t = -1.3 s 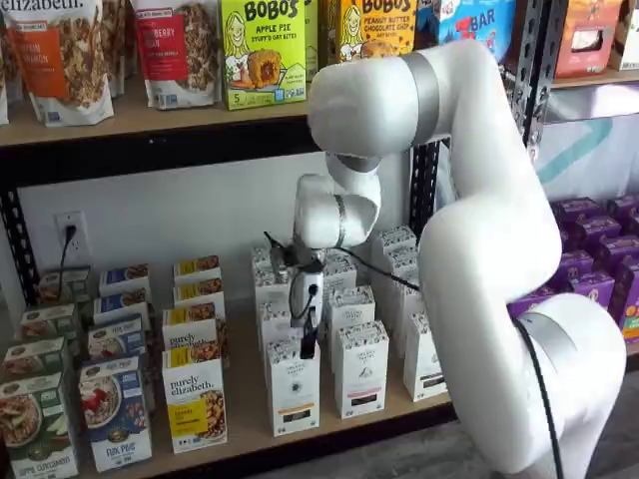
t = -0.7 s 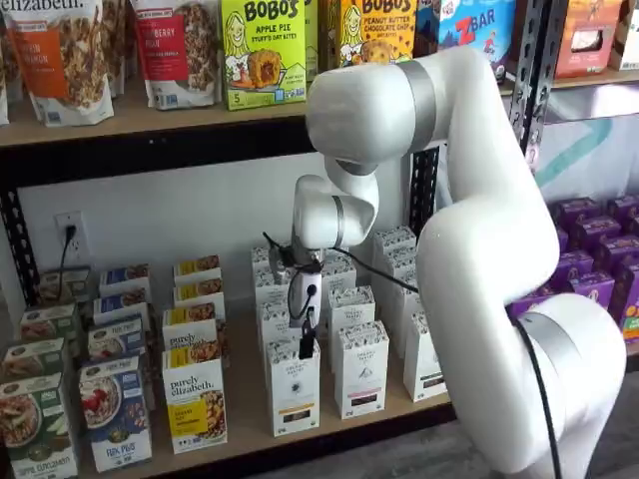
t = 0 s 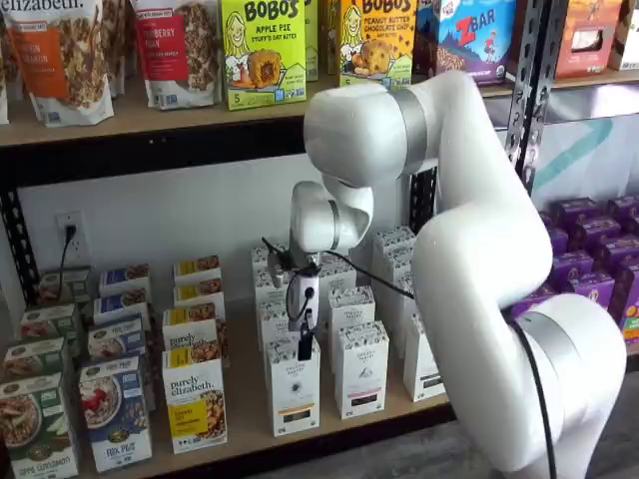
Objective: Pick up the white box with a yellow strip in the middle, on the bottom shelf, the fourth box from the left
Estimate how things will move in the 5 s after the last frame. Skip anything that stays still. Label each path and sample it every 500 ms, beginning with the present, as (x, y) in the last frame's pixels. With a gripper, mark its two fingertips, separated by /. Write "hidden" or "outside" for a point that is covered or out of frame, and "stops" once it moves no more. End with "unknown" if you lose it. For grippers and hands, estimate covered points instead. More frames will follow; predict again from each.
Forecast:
gripper: (304, 354)/(295, 329) (301, 358)/(293, 333) (298, 367)/(289, 342) (295, 373)/(287, 349) (295, 372)/(289, 352) (294, 372)/(288, 355) (297, 371)/(292, 355) (300, 370)/(295, 355) (299, 372)/(293, 355) (293, 371)/(288, 353) (300, 360)/(294, 341)

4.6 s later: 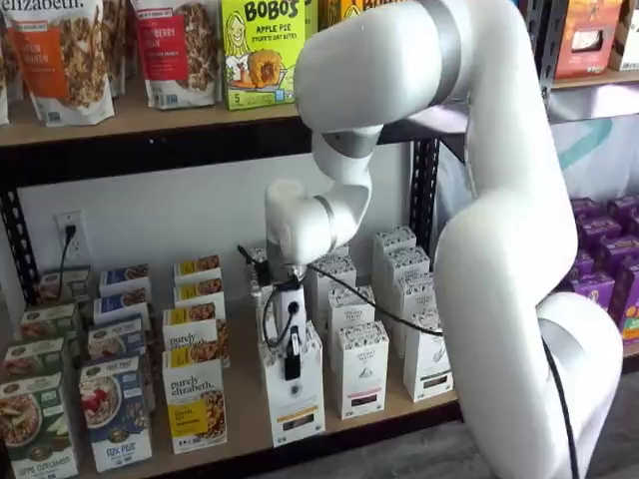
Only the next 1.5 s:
gripper: (293, 369)/(288, 350) (302, 358)/(296, 339) (304, 358)/(298, 342) (297, 355)/(291, 337)

